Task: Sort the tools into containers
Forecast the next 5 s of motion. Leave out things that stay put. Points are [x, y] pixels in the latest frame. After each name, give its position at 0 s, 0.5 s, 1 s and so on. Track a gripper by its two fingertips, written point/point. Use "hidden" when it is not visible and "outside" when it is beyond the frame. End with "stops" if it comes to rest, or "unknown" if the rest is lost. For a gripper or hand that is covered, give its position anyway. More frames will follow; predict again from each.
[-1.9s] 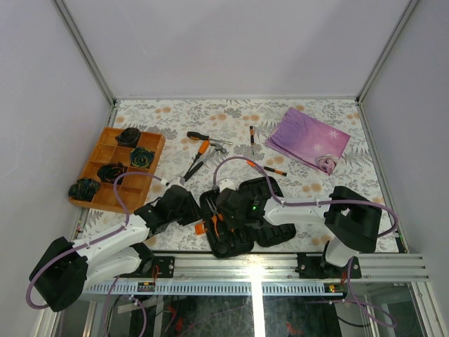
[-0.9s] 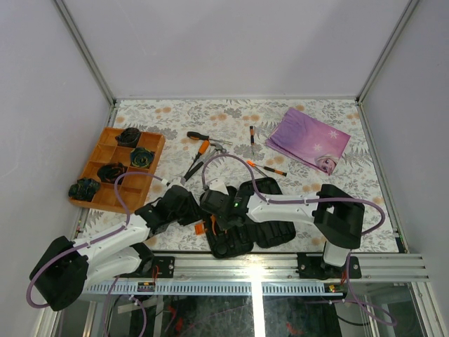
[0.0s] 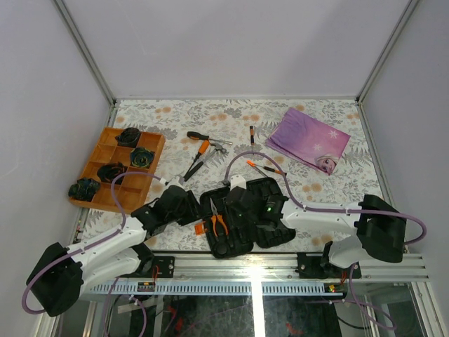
black tool case: [248, 217] [248, 217] [248, 216] [248, 215] [248, 215] [248, 215] [248, 215] [249, 215] [252, 214] [259, 213] [267, 211]
orange-handled pliers: [218, 219] [218, 219] [218, 216] [218, 215] [219, 216] [219, 217] [219, 217] [219, 217] [221, 216] [229, 213] [237, 210]
robot's left gripper: [199, 216]/[207, 213] [200, 216]/[206, 215] [203, 210]/[207, 209] [199, 200]/[206, 198] [211, 214]/[215, 214] [212, 213]/[214, 213] [213, 213]/[214, 213] [214, 215]/[214, 215] [213, 216]/[214, 216] [222, 214]/[222, 214] [231, 209]/[231, 209]
robot's right gripper: [226, 220]/[233, 217] [223, 220]/[228, 218] [223, 220]/[226, 219] [223, 216]/[226, 215] [225, 216]/[228, 216] [224, 216]/[226, 215] [223, 216]/[225, 216] [222, 213]/[222, 213] [223, 213]/[223, 213] [231, 211]/[231, 211] [240, 206]/[240, 206]

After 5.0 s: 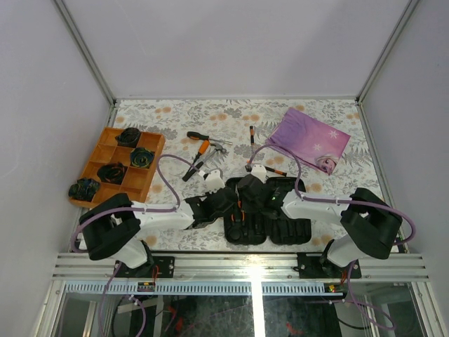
black tool case: [267, 211] [267, 211] [259, 213] [257, 213] [254, 213] [250, 213] stops
orange-handled pliers: [238, 210] [237, 211] [230, 216] [227, 216] [224, 215] [220, 214] stops
robot's left gripper: [231, 209]/[232, 209] [230, 209]/[232, 209] [221, 218]/[231, 217] [215, 211]/[229, 209] [198, 209]/[212, 204] [195, 210]/[208, 205] [194, 211]/[208, 206] [196, 211]/[209, 205] [198, 213]/[209, 208] [201, 215]/[212, 211] [204, 214]/[213, 211]
robot's right gripper: [241, 206]/[241, 206] [240, 205]/[240, 205] [233, 211]/[233, 211] [232, 211]/[232, 211] [224, 210]/[224, 210] [223, 210]/[223, 210] [227, 212]/[228, 211] [228, 208]/[231, 207] [226, 216]/[228, 215] [225, 217]/[226, 216] [225, 216]/[225, 216]

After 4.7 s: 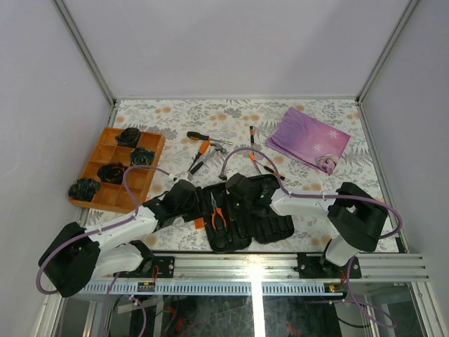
robot's left gripper: [203, 215]/[213, 211] [204, 214]/[213, 211] [204, 213]/[212, 211] [204, 214]/[213, 212] [204, 213]/[212, 211] [200, 214]/[209, 212] [196, 211]/[209, 207] [192, 208]/[206, 205] [190, 208]/[204, 204] [188, 213]/[202, 210] [190, 213]/[203, 210]
robot's right gripper: [224, 216]/[225, 216] [224, 216]/[224, 216] [223, 215]/[223, 215] [221, 213]/[221, 213] [221, 212]/[221, 212] [224, 214]/[226, 213] [230, 207]/[236, 205] [242, 202]/[249, 200] [231, 206]/[237, 204] [223, 217]/[227, 215] [224, 218]/[227, 217]

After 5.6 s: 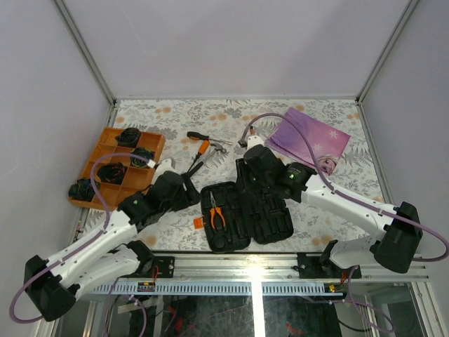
robot's left gripper: [185, 200]/[199, 195] [176, 171]/[192, 168] [171, 167]/[186, 164] [181, 173]/[196, 171] [193, 182]/[206, 181] [193, 184]/[205, 183] [192, 176]/[206, 176] [192, 171]/[206, 171] [197, 174]/[206, 174] [198, 174]/[207, 174] [202, 172]/[206, 172]
robot's right gripper: [237, 183]/[245, 181] [245, 179]/[253, 176] [253, 186]/[260, 182] [252, 187]/[259, 183] [252, 187]/[259, 184] [252, 188]/[258, 185] [252, 189]/[259, 186] [252, 190]/[258, 186] [251, 190]/[258, 186] [251, 190]/[258, 187] [257, 187]/[263, 184]

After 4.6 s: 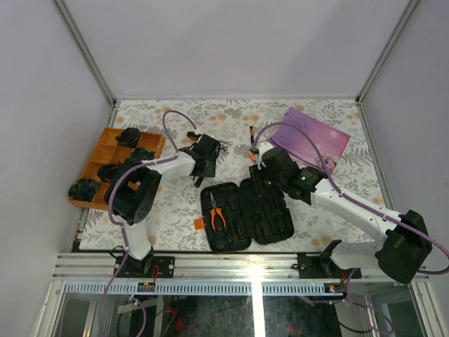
claw hammer: [210, 165] [210, 165] [211, 165] [215, 161] [220, 166] [222, 166] [226, 165] [231, 163] stops
robot's left gripper: [198, 172]/[208, 173] [202, 172]/[207, 172] [205, 172]/[208, 172] [211, 167]/[215, 167] [215, 171]/[219, 170] [218, 174]/[222, 174] [223, 171]/[226, 171] [228, 170]/[231, 170] stops
robot's right gripper: [251, 190]/[258, 187] [259, 183]/[265, 181] [266, 178]/[272, 177] [265, 176]/[271, 175] [250, 161]/[256, 162] [233, 153]/[239, 159] [223, 152]/[229, 158] [223, 155]/[223, 156] [227, 151]/[230, 153] [233, 162]/[240, 168] [228, 162]/[232, 166]

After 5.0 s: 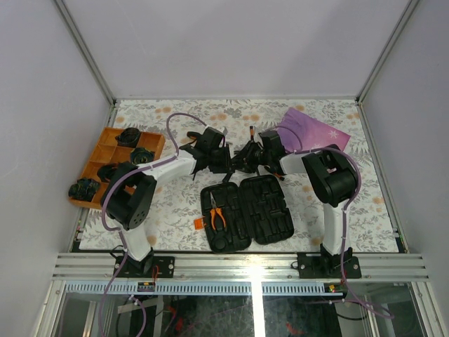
claw hammer: [233, 165] [235, 160] [252, 159] [250, 176] [248, 194] [246, 212] [243, 210] [241, 207] [239, 203] [239, 197] [239, 191]
robot's left gripper: [229, 170]/[232, 170] [228, 168]/[234, 167] [215, 164]/[227, 162] [205, 165]/[217, 163] [212, 168]/[223, 169] [223, 174]/[232, 179] [231, 183]/[238, 190] [236, 189]/[237, 191] [227, 180]/[230, 180] [223, 174]/[226, 173] [223, 172]/[226, 172]
robot's right gripper: [228, 162]/[232, 166] [231, 158]/[232, 159] [248, 156]/[250, 157] [253, 178]/[255, 178] [247, 200]/[248, 199] [238, 213]/[238, 213] [235, 217]/[235, 216] [235, 219]/[235, 217] [239, 206]/[250, 194] [235, 210]/[249, 196] [239, 207]/[251, 196]

